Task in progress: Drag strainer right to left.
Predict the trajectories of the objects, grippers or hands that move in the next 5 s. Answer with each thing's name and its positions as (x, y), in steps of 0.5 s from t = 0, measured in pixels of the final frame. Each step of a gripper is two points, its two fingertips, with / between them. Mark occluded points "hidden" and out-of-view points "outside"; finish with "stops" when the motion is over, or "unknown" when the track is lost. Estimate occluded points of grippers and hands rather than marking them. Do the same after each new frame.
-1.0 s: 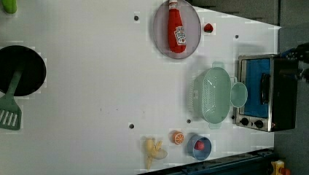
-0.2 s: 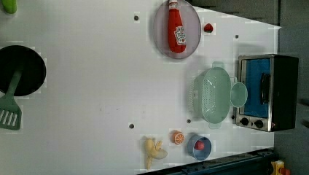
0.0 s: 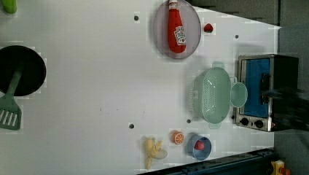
green strainer: (212, 95) (212, 95) (212, 95) (208, 93) (205, 90) (209, 81) (212, 73) stops
black robot gripper: (263, 93)/(270, 120) (207, 93)/(215, 113) (198, 85)/(200, 103) (191, 84)/(194, 102) (184, 83)/(186, 102) (172, 84)/(175, 104) (160, 85)/(163, 105) (149, 81)/(151, 103) (134, 84)/(137, 106) (119, 85)/(122, 109) (104, 86)/(107, 110)

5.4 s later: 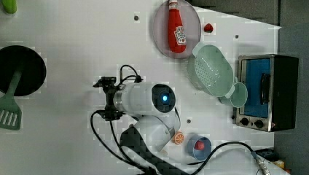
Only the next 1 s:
black robot gripper: (93, 86)/(97, 112) (110, 90)/(117, 113) (122, 92)/(132, 115)

